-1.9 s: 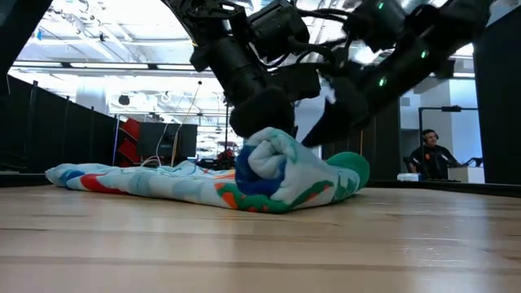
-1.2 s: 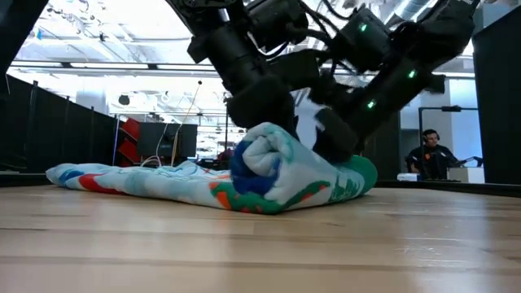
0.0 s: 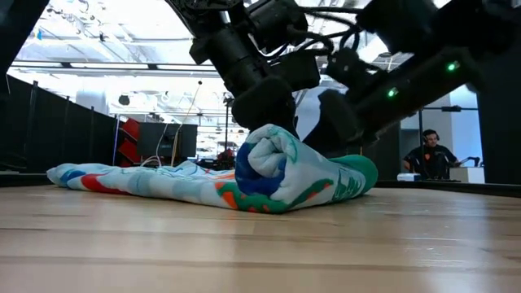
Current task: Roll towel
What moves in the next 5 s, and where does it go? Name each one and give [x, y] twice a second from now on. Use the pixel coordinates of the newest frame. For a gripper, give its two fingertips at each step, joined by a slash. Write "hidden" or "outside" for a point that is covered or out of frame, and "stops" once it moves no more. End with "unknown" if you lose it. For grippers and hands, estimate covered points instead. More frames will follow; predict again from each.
colorful patterned towel: [242, 177] [241, 177] [241, 177] [240, 177] [248, 177] [256, 178] [255, 178] [255, 179] stops
left gripper: [291, 164]/[297, 163] [288, 157]/[295, 155] [269, 163]/[275, 161] [239, 180]/[245, 178] [232, 185]/[238, 182] [231, 185]/[237, 183] [259, 145]/[265, 142] [292, 147]/[299, 142] [291, 179]/[298, 175] [290, 178]/[296, 174] [277, 179]/[283, 175]
right gripper: [296, 149]/[303, 152] [302, 161]/[314, 163] [305, 166]/[322, 168] [304, 165]/[323, 168] [323, 169]/[338, 171] [346, 172]/[358, 173] [344, 172]/[357, 173] [345, 172]/[357, 173] [338, 168]/[350, 170] [328, 170]/[342, 171] [324, 172]/[347, 171]

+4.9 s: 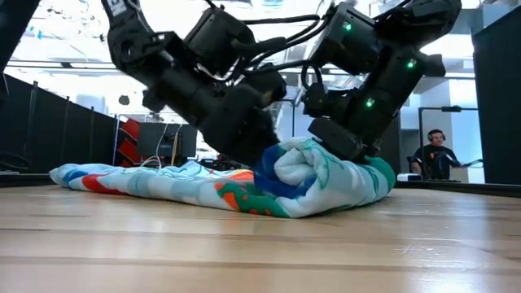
colorful patterned towel: [253, 182] [254, 181] [258, 181] [264, 180] stops
left gripper: [282, 177]/[288, 173] [256, 188]/[263, 185] [247, 188]/[252, 185] [245, 188]/[251, 185] [235, 173]/[241, 170] [248, 152]/[251, 151] [313, 155]/[308, 158] [345, 139]/[316, 160] [339, 97]/[334, 130] [308, 65]/[322, 135] [340, 114]/[336, 136]
right gripper: [324, 172]/[347, 171] [326, 172]/[348, 171] [326, 172]/[348, 171] [338, 173]/[359, 172] [348, 174]/[368, 173] [352, 173]/[372, 172] stops

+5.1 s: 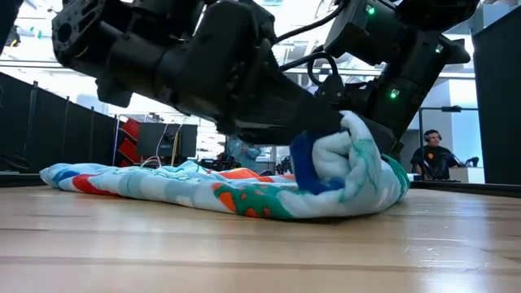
colorful patterned towel: [262, 178] [269, 181] [276, 185] [282, 188] [305, 188] stops
left gripper: [347, 124]/[339, 137] [352, 138]/[345, 149] [358, 152]/[351, 162] [364, 167]/[357, 174] [361, 166]/[353, 174] [361, 166]/[353, 174] [360, 166]/[353, 174] [356, 163]/[349, 170] [348, 156]/[342, 162] [340, 150]/[335, 154] [334, 151]/[335, 150]
right gripper: [354, 173]/[374, 172] [362, 173]/[381, 172] [370, 174]/[388, 172] [379, 175]/[395, 173] [393, 165]/[403, 164] [399, 147]/[404, 146] [403, 147]/[408, 146] [405, 146]/[410, 144] [401, 155]/[408, 151] [398, 163]/[407, 159] [397, 169]/[406, 163]

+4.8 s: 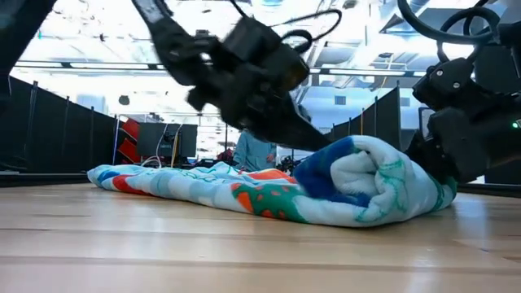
colorful patterned towel: [303, 185] [303, 184] [304, 184] [305, 183] [304, 182] [292, 182] [283, 179] [275, 176] [266, 175] [257, 174] [247, 173]
left gripper: [335, 146]/[331, 150] [332, 157]/[341, 151] [329, 168]/[350, 152] [329, 177]/[352, 160] [331, 184]/[348, 171] [329, 186]/[347, 174] [327, 186]/[344, 175] [317, 182]/[333, 173] [305, 170]/[320, 163] [296, 150]/[309, 146] [286, 127]/[297, 125]
right gripper: [396, 168]/[405, 164] [398, 169]/[406, 162] [400, 169]/[407, 160] [393, 154]/[399, 149] [389, 143]/[394, 144] [419, 187]/[419, 184] [414, 191]/[414, 185] [387, 176]/[388, 169] [367, 167]/[367, 161] [348, 162]/[348, 157] [329, 159]/[331, 155]

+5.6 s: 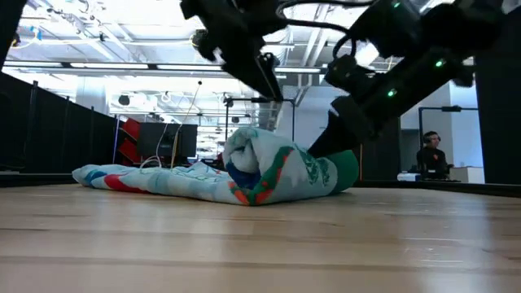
colorful patterned towel: [236, 172] [223, 173] [218, 177] [217, 178] [222, 180] [228, 180] [225, 180] [245, 182] [251, 181] stops
left gripper: [275, 101]/[283, 101] [269, 134]/[276, 133] [245, 157]/[255, 155] [239, 168]/[252, 165] [240, 174]/[255, 166] [243, 175]/[254, 168] [286, 173]/[293, 168] [323, 174]/[329, 168] [317, 170]/[323, 163] [310, 171]/[318, 163] [309, 175]/[317, 167]
right gripper: [305, 155]/[309, 153] [283, 160]/[288, 159] [272, 160]/[278, 159] [270, 162]/[277, 161] [296, 164]/[303, 163] [321, 142]/[326, 141] [296, 148]/[300, 150] [315, 141]/[320, 144] [335, 159]/[341, 160] [341, 168]/[348, 169] [344, 160]/[350, 161]

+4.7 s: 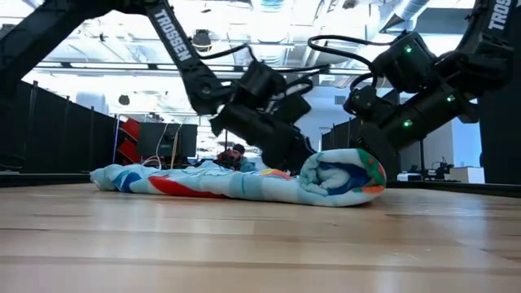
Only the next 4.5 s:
colorful patterned towel: [251, 181] [251, 179] [246, 177] [240, 175] [235, 172] [224, 171] [203, 170] [183, 168] [168, 168] [157, 171]
left gripper: [310, 173]/[319, 164] [307, 177]/[316, 168] [302, 177]/[310, 170] [295, 177]/[305, 170] [286, 177]/[295, 169] [269, 173]/[279, 167] [236, 167]/[247, 163] [201, 138]/[214, 136] [193, 106]/[207, 107] [174, 149]/[191, 148]
right gripper: [341, 168]/[348, 169] [345, 154]/[352, 155] [343, 161]/[349, 161] [340, 175]/[345, 173] [332, 164]/[335, 160] [319, 159]/[321, 155] [293, 159]/[296, 155] [257, 149]/[260, 146] [221, 150]/[225, 149] [197, 157]/[203, 157]

